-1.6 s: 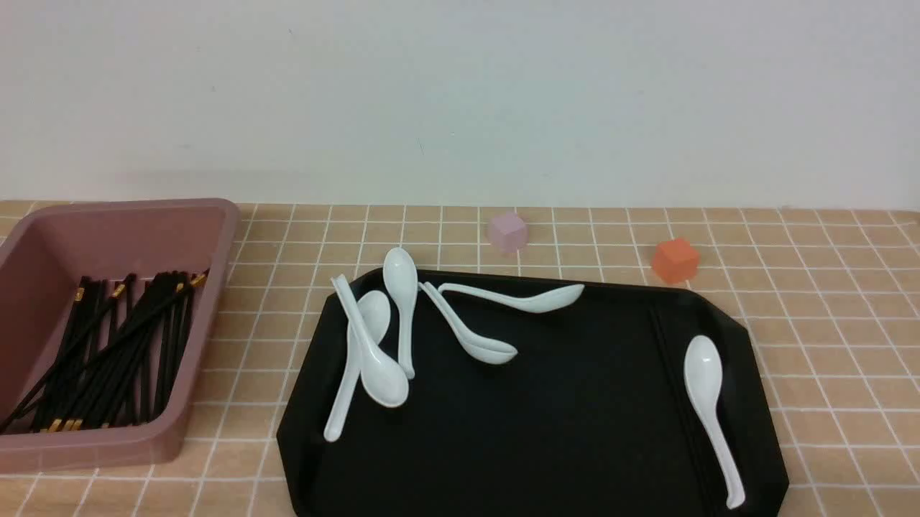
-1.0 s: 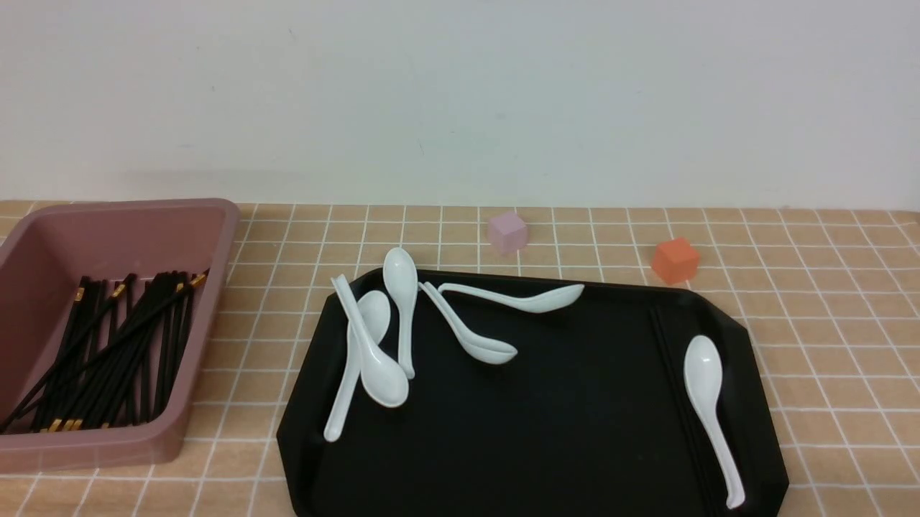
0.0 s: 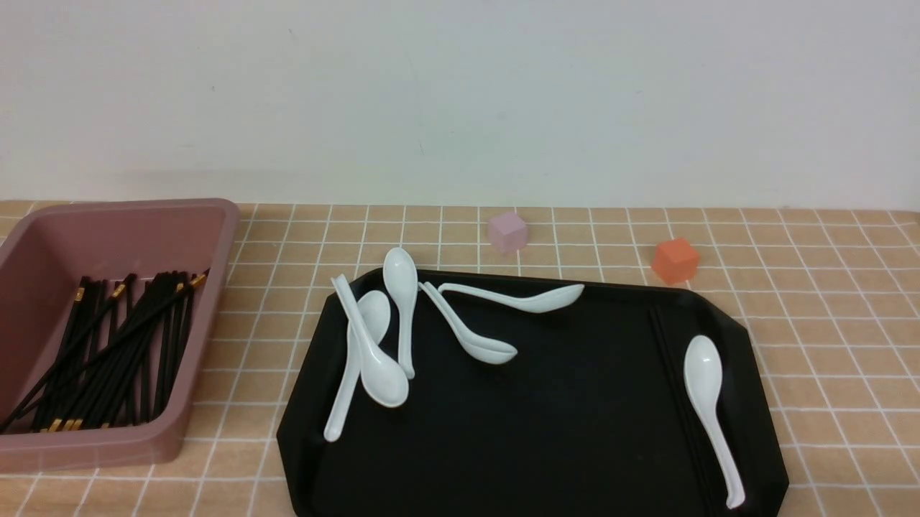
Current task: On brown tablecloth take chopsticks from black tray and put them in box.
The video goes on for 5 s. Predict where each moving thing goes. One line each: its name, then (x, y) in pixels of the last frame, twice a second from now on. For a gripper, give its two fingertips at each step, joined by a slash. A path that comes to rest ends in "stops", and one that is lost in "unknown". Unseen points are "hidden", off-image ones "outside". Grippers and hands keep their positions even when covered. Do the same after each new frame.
black chopsticks: (681, 406) (681, 406) (681, 406) (681, 406) (681, 406) (681, 406) (681, 406) (678, 406) (668, 406) (625, 331) (485, 261)
robot's right gripper: outside outside outside outside (758, 339)/(778, 339) (655, 297)/(690, 294) (646, 326)/(678, 321) (633, 336)/(653, 332) (612, 349)/(624, 345) (603, 239)/(615, 235) (452, 83)/(464, 88)

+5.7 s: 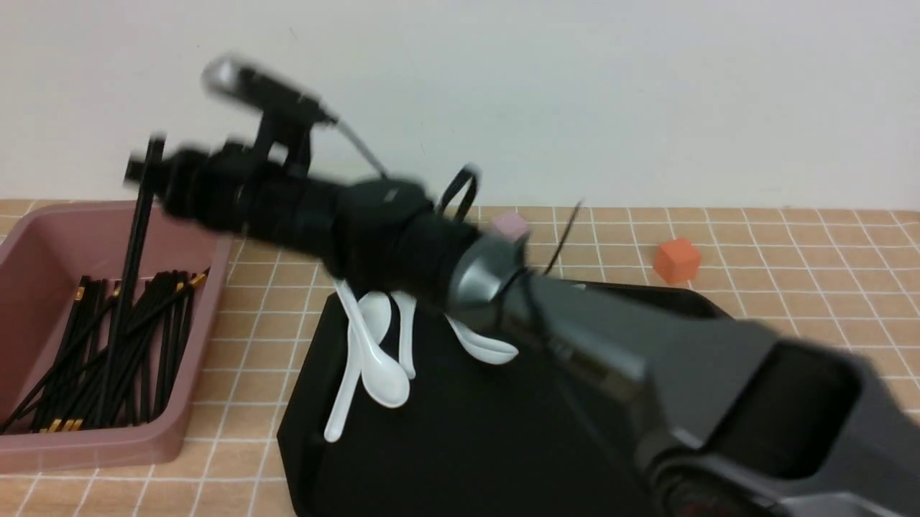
black chopsticks: (128, 281) (114, 322) (107, 346) stops
robot's right gripper: (147, 167)/(161, 171) (168, 226)/(189, 231) (128, 251)/(169, 254) (406, 168)/(406, 168) outside outside outside outside outside outside outside

